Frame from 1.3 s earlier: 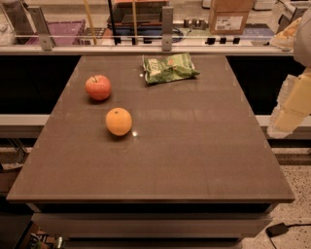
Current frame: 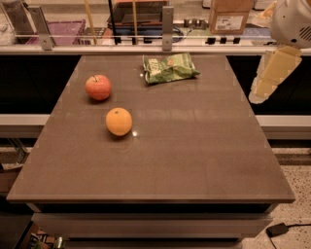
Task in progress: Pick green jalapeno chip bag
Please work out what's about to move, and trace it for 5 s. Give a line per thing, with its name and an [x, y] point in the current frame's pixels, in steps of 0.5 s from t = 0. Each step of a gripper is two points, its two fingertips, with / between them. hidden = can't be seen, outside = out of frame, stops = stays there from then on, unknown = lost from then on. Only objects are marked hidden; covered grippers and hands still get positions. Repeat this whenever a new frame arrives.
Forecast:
robot gripper: [255, 101]/[253, 21] [242, 91]/[242, 18] [230, 81]/[231, 15] [218, 75]/[220, 14] [206, 73]/[208, 17] [201, 76]/[203, 22] [197, 78]/[197, 28] [188, 79]/[186, 31] [182, 81]/[179, 37] [178, 84]/[174, 44] [177, 85]/[171, 53]

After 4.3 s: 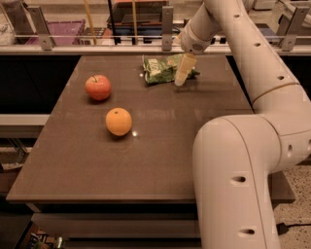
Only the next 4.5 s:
green jalapeno chip bag: [170, 69] [169, 70] [168, 71] [167, 70] [166, 65] [165, 64] [163, 63] [161, 60] [163, 52] [166, 40]
robot gripper: [178, 84]/[174, 41] [178, 85]/[172, 50] [177, 85]/[170, 59] [175, 80]/[169, 64] [173, 70]/[171, 64] [172, 69]/[171, 64] [170, 67]/[168, 62] [169, 62]/[166, 57] [173, 53]/[170, 48] [176, 41]/[173, 35]

